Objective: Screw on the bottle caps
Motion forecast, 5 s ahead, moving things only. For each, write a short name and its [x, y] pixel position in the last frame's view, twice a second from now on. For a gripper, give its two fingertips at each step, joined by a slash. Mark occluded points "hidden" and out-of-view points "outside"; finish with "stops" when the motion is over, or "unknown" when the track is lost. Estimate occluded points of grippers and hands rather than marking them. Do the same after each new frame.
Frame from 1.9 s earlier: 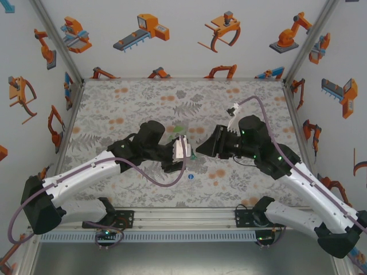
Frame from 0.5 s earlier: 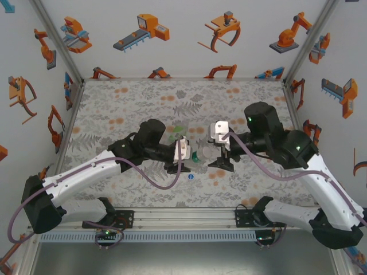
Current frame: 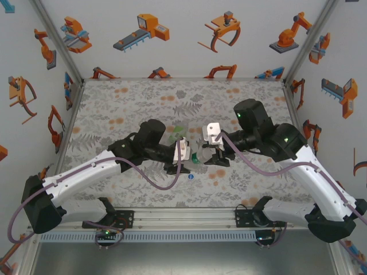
white bottle cap: [205, 154] [204, 154] [202, 150] [202, 148] [202, 146] [204, 150] [205, 154] [204, 156] [203, 155] [202, 153] [201, 147]
robot's left gripper: [197, 157]/[195, 170] [196, 157]/[194, 171] [194, 152]/[193, 165] [193, 149]/[194, 162] [195, 149]/[194, 163] [196, 153]/[195, 166] [196, 157]/[194, 171] [196, 159]/[193, 173] [195, 159]/[193, 172] [192, 156]/[192, 169] [193, 151]/[193, 164]
robot's right gripper: [199, 161]/[197, 146] [198, 158]/[197, 146] [195, 143]/[200, 136] [201, 132]/[208, 134] [200, 130]/[210, 133] [201, 138]/[210, 129] [201, 164]/[200, 144] [198, 163]/[195, 148] [197, 161]/[195, 149] [193, 149]/[198, 141] [198, 133]/[206, 133]

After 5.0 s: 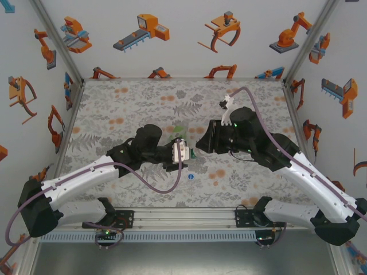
clear bottle with dark green band: [182, 158] [183, 158] [183, 159] [183, 160] [183, 161] [183, 161] [183, 161] [183, 160] [183, 160] [197, 148] [211, 136]
white bottle cap: [201, 147] [202, 149] [203, 151] [203, 153] [203, 155] [203, 155] [202, 154] [202, 154] [201, 154] [210, 140] [219, 125]
robot's left gripper: [193, 151]/[193, 164] [195, 151]/[195, 165] [196, 157]/[194, 170] [197, 159]/[194, 172] [196, 158]/[193, 172] [195, 156]/[193, 170] [195, 157]/[193, 170] [195, 157]/[193, 170] [195, 155]/[193, 169] [187, 139]/[189, 160] [178, 124]/[187, 139]
robot's right gripper: [198, 133]/[206, 133] [197, 135]/[208, 132] [200, 159]/[201, 142] [197, 164]/[195, 148] [196, 161]/[195, 149] [195, 154]/[197, 143] [194, 163]/[194, 146] [191, 161]/[190, 149] [191, 160]/[191, 148] [197, 150]/[199, 140] [207, 124]/[214, 118]

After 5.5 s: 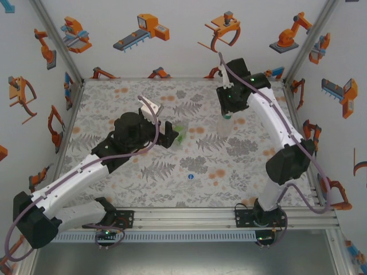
clear bottle with dark green band: [225, 124] [225, 121] [225, 118] stops
white bottle cap: [228, 111] [227, 108] [228, 105] [228, 104] [229, 103] stops
robot's left gripper: [163, 115]/[178, 124] [164, 119]/[179, 126] [165, 118]/[180, 125] [163, 117]/[178, 124] [163, 117]/[178, 125] [163, 117]/[178, 124] [164, 114]/[181, 120] [175, 117]/[192, 122] [171, 118]/[187, 120] [176, 128]/[191, 133] [176, 131]/[188, 134]
robot's right gripper: [220, 104]/[229, 102] [220, 100]/[229, 98] [221, 97]/[230, 96] [220, 97]/[229, 95] [221, 101]/[232, 99] [223, 93]/[236, 92] [234, 101]/[248, 100] [242, 118]/[256, 117] [243, 123]/[257, 122] stops

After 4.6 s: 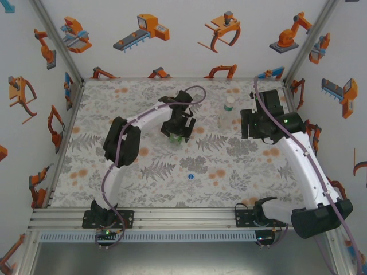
clear bottle with light green label: [179, 133] [178, 133] [178, 133] [178, 129] [178, 133] [176, 143] [169, 149] [162, 153] [162, 154] [164, 154] [165, 153]
robot's left gripper: [175, 130]/[190, 134] [176, 131]/[188, 134] [177, 130]/[186, 133] [177, 123]/[186, 126] [180, 127]/[186, 134] [180, 137]/[183, 147] [173, 143]/[176, 154] [164, 146]/[168, 159] [164, 147]/[168, 160] [166, 147]/[170, 159] [167, 147]/[171, 158]
robot's right gripper: [243, 123]/[257, 122] [243, 124]/[257, 123] [243, 124]/[257, 123] [242, 121]/[255, 121] [226, 129]/[237, 128] [213, 152]/[223, 149] [207, 160]/[216, 157] [197, 161]/[206, 158] [207, 160]/[216, 158] [206, 162]/[215, 161] [206, 163]/[214, 162]

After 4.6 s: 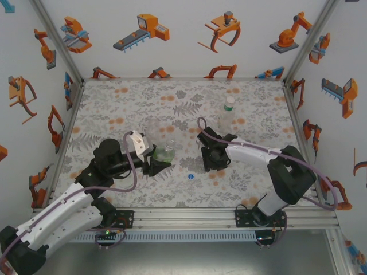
white bottle cap: [212, 170] [212, 170] [212, 170] [212, 170] [212, 170] [212, 170] [212, 170] [213, 170] [213, 169] [210, 160] [203, 153]
robot's right gripper: [206, 162]/[215, 161] [206, 163]/[214, 162] [207, 163]/[214, 162] [206, 163]/[214, 162] [207, 163]/[214, 162] [207, 163]/[214, 162] [206, 163]/[215, 161] [207, 163]/[214, 161] [207, 162]/[214, 161] [203, 149]/[210, 147] [195, 147]/[199, 141]

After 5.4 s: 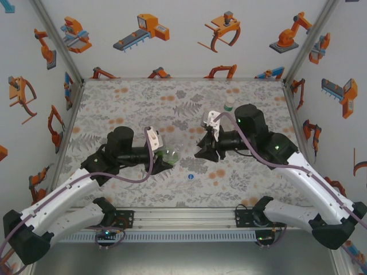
clear bottle with light green label: [170, 155] [171, 158] [171, 160] [171, 163] [172, 166] [172, 170] [173, 172] [175, 172] [174, 173] [175, 175] [174, 170]
white bottle cap: [198, 150] [194, 151] [190, 152] [187, 154] [188, 158] [188, 162] [190, 165] [191, 167] [190, 168] [190, 170] [188, 166]
robot's left gripper: [172, 149]/[175, 161] [174, 153]/[175, 165] [175, 155]/[176, 167] [176, 157]/[176, 169] [177, 162]/[176, 174] [178, 166]/[176, 177] [179, 168]/[175, 180] [182, 168]/[178, 179] [181, 170]/[177, 182] [182, 173]/[177, 184] [181, 168]/[177, 180]
robot's right gripper: [191, 149]/[193, 141] [187, 155]/[186, 145] [183, 156]/[183, 145] [181, 158]/[180, 147] [182, 164]/[180, 153] [183, 168]/[180, 157] [188, 173]/[184, 162] [189, 174]/[185, 163] [189, 175]/[185, 164] [187, 175]/[184, 164] [185, 171]/[183, 160]

